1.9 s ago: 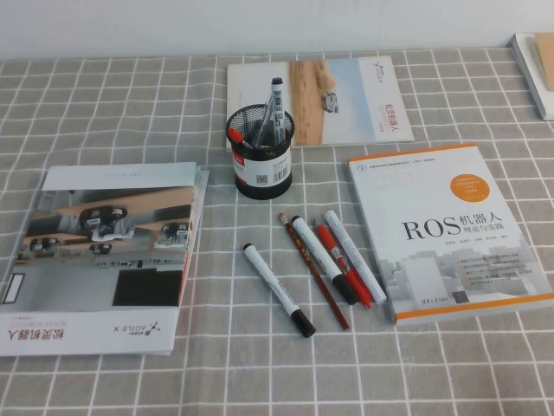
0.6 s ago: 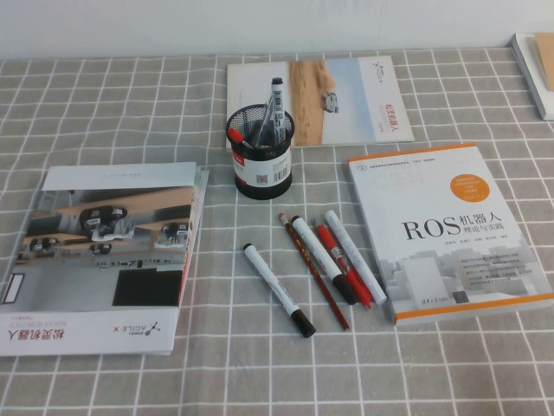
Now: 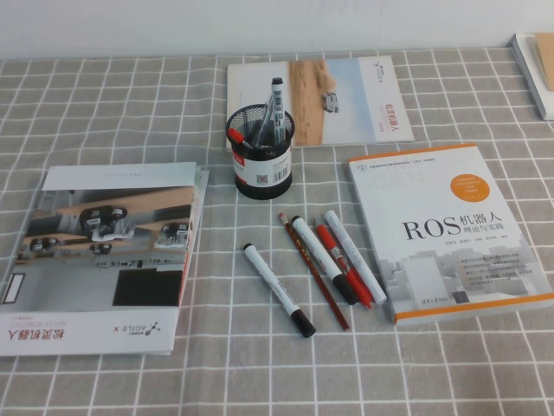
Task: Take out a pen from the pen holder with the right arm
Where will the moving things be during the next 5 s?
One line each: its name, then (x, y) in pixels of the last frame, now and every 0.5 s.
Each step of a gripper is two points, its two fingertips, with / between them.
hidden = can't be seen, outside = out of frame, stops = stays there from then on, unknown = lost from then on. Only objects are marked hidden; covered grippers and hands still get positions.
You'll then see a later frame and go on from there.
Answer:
black robot gripper: outside outside outside (469, 249)/(456, 206) (353, 211)/(354, 165) (275, 176)/(285, 130) (254, 147)/(266, 105) (241, 131)/(256, 91) (240, 133)/(260, 95) (240, 136)/(264, 101) (240, 138)/(267, 104)

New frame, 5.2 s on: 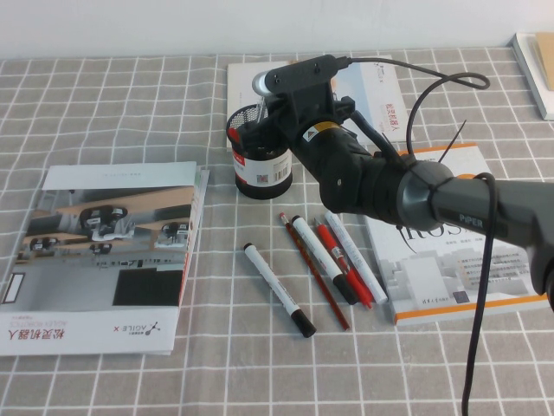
black-capped whiteboard marker with barcode: hidden hidden hidden hidden hidden hidden hidden (283, 129) (280, 108) (293, 138) (323, 238)
black mesh pen holder: (261, 153) (261, 153) (261, 153) (261, 153) (261, 153) (266, 152) (283, 152) stops
black robot gripper: (240, 138)/(267, 104) (240, 138)/(266, 104) (240, 135)/(260, 101) (239, 132)/(255, 98) (242, 133)/(260, 106) (242, 131)/(262, 113) (240, 124)/(257, 111) (235, 110)/(253, 97) (227, 83)/(245, 69) (234, 99)/(253, 88) (261, 194)/(280, 189)

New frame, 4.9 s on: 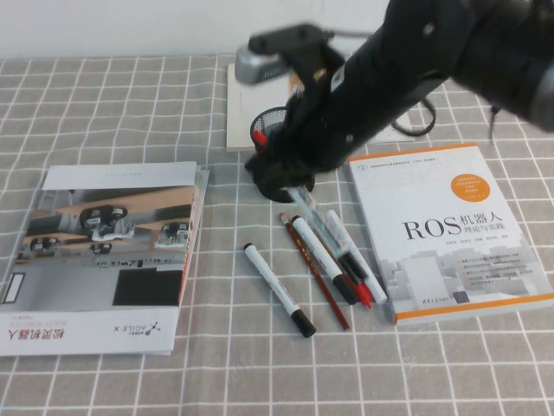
black-capped whiteboard marker with barcode: (326, 232) (307, 261) (297, 273) (292, 274) stops
black robot gripper: (265, 188)/(284, 181) (244, 215)/(263, 219) (235, 225)/(254, 234) (235, 223)/(254, 234) (247, 222)/(265, 233) (337, 240)/(346, 242) (506, 321)/(496, 302) outside outside outside outside

